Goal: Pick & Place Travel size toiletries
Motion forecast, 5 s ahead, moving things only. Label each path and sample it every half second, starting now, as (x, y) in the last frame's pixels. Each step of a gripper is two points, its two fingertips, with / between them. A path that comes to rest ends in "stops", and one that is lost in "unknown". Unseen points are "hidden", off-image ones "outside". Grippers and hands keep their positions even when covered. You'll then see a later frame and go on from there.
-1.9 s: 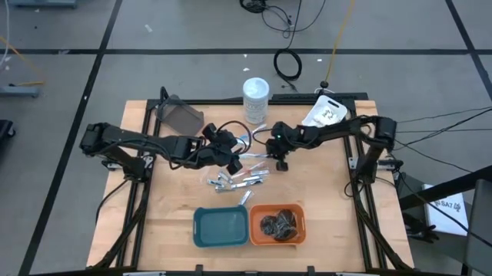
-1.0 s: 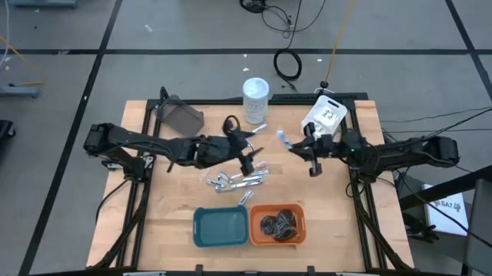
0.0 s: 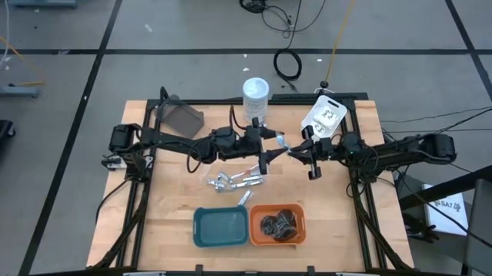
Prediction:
light blue wrapped toothbrush: (283, 143) (271, 136) (260, 129) (233, 119) hidden hidden hidden (192, 113) stops
robot's left gripper: (285, 134)/(288, 148) (286, 136)/(288, 144) (270, 128)/(271, 129) (218, 115)/(218, 115) (176, 103)/(176, 103) (176, 105)/(178, 105) (174, 106)/(184, 105) (194, 103)/(202, 106) (212, 116)/(220, 125) (217, 119)/(225, 127) (218, 120)/(225, 129)
robot's right gripper: (288, 152)/(288, 151) (287, 150)/(286, 149) (284, 155)/(284, 149) (284, 155)/(283, 145) (284, 155)/(283, 146) (284, 155)/(283, 146) (284, 155)/(283, 146) (284, 155)/(283, 146) (276, 158)/(275, 150) (260, 168)/(260, 161) (261, 170)/(261, 164)

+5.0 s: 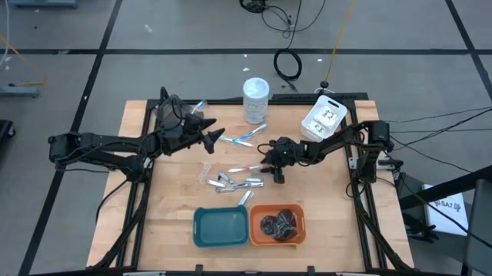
red wrapped toothbrush: (247, 169) (244, 166) (250, 151) (267, 128) (270, 134) (269, 135) (269, 136) (267, 135) (239, 123) (202, 118) hidden
robot's left gripper: (218, 120)/(225, 129) (217, 121)/(225, 129) (218, 123)/(225, 132) (229, 128)/(234, 141) (254, 125)/(260, 140) (268, 125)/(272, 141) (269, 131)/(271, 137) (269, 132)/(269, 132) (244, 118)/(244, 119) (199, 109)/(200, 110) (176, 108)/(176, 108)
robot's right gripper: (261, 170)/(261, 164) (259, 167)/(259, 165) (264, 151)/(264, 149) (281, 138)/(281, 137) (280, 143)/(280, 141) (280, 143)/(280, 142) (279, 143)/(280, 142) (279, 146)/(279, 140) stops

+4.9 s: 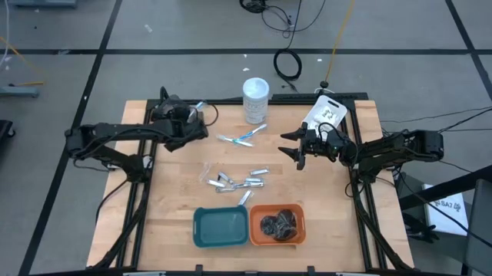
teal wrapped toothbrush: (234, 141) (234, 141) (234, 141) (234, 141) (234, 141) (236, 141) (239, 149) (241, 153) (241, 153) (242, 154) (248, 156)
blue wrapped toothbrush: (250, 133) (250, 133) (250, 133) (250, 133) (250, 133) (250, 133) (252, 135) (254, 136) (254, 136) (253, 141) (260, 146)
robot's left gripper: (175, 107)/(176, 107) (178, 108)/(182, 109) (173, 106)/(185, 110) (181, 102)/(198, 106) (226, 122)/(233, 131) (219, 126)/(227, 133) (234, 141)/(239, 147) (248, 146)/(251, 152) (249, 133)/(251, 138) (246, 140)/(248, 145) (246, 139)/(248, 144)
robot's right gripper: (278, 147)/(279, 136) (278, 147)/(279, 136) (278, 147)/(279, 136) (276, 147)/(278, 136) (257, 157)/(259, 147) (260, 159)/(262, 149) (260, 160)/(262, 150) (259, 161)/(260, 151) (249, 155)/(250, 145) (255, 162)/(255, 153) (257, 163)/(257, 162)

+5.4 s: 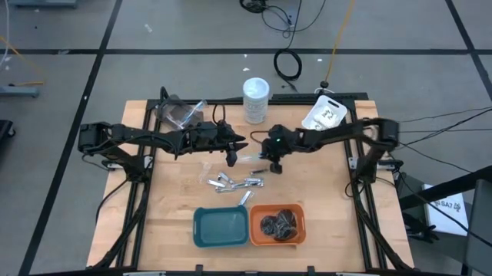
teal wrapped toothbrush: (254, 157) (268, 144) (280, 137) (279, 139) (278, 141) (278, 141) (277, 142) (277, 144) (253, 130) (221, 124) hidden
robot's left gripper: (246, 139)/(248, 144) (247, 138)/(249, 143) (251, 129)/(254, 138) (255, 131)/(259, 145) (283, 133)/(287, 150) (287, 137)/(290, 153) (287, 139)/(289, 153) (288, 147)/(288, 148) (262, 128)/(262, 129) (221, 122)/(221, 122) (181, 106)/(182, 106)
robot's right gripper: (260, 158)/(260, 157) (280, 149)/(281, 148) (288, 146)/(288, 145) (285, 146)/(285, 145) (285, 150)/(285, 149) (285, 151)/(285, 150) (285, 150)/(285, 149) (285, 151)/(285, 150) (285, 153)/(285, 142) stops

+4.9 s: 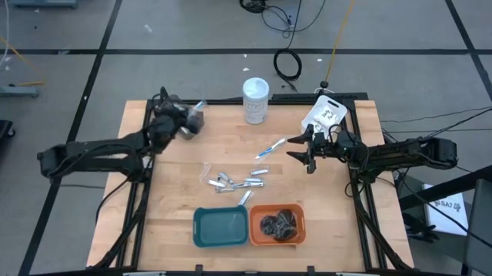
blue wrapped toothbrush: (271, 149) (271, 149) (271, 149) (271, 149) (271, 149) (274, 151) (280, 155) (271, 148) (270, 140) stops
robot's left gripper: (188, 107)/(188, 107) (172, 111)/(175, 110) (173, 115)/(183, 114) (178, 106)/(190, 106) (189, 105)/(200, 106) (197, 114)/(208, 118) (201, 119)/(212, 123) (209, 121)/(219, 124) (239, 128)/(244, 139) (264, 135)/(269, 150) (269, 133)/(273, 146)
robot's right gripper: (286, 151)/(286, 141) (286, 151)/(286, 140) (286, 151)/(286, 141) (284, 148)/(286, 138) (270, 149)/(272, 140) (277, 154)/(279, 145) (284, 158)/(285, 156) (273, 151)/(273, 150) (266, 142)/(266, 141) (270, 142)/(270, 141) (270, 144)/(270, 143)

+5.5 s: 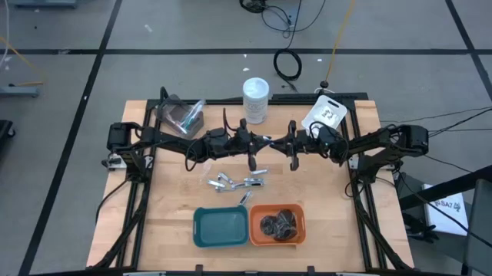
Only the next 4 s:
blue wrapped toothbrush: (268, 140) (236, 118) hidden hidden (175, 120) (173, 121) stops
robot's left gripper: (272, 138)/(272, 139) (239, 114)/(239, 114) (190, 103)/(191, 103) (175, 106)/(178, 106) (170, 104)/(183, 103) (165, 94)/(180, 94) (168, 96)/(184, 97) (201, 114)/(215, 120) (214, 122)/(227, 130)
robot's right gripper: (269, 146)/(269, 144) (270, 151)/(270, 142) (272, 151)/(272, 141) (272, 151)/(272, 141) (272, 152)/(272, 142) (272, 152)/(272, 142) (272, 156)/(271, 147) (260, 176)/(260, 167) (266, 175)/(266, 168)

